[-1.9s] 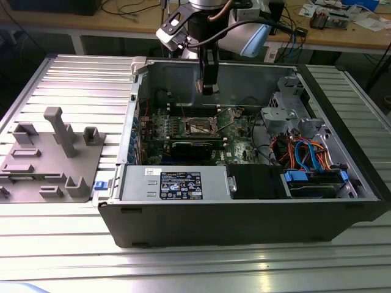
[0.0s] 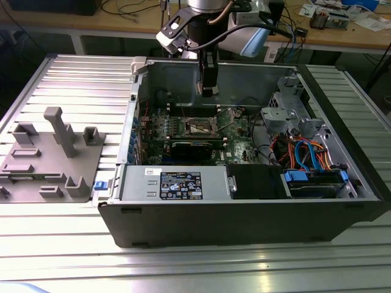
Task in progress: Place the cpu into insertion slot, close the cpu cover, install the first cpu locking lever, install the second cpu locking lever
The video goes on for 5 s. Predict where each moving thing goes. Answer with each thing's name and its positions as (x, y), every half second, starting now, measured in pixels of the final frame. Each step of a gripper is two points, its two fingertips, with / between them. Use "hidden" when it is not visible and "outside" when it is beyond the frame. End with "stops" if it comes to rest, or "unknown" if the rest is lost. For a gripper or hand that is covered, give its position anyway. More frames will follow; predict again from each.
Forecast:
square silver CPU: (207, 89) (207, 91) (207, 92) (206, 93) (206, 94) (206, 94) (206, 95) (206, 98) stops
gripper: (206, 95)/(204, 83) (206, 97)/(204, 85) (206, 99)/(204, 87) (206, 99)/(204, 87) (206, 99)/(204, 87) (205, 100)/(203, 88) (205, 101)/(203, 89) (205, 104)/(203, 92) stops

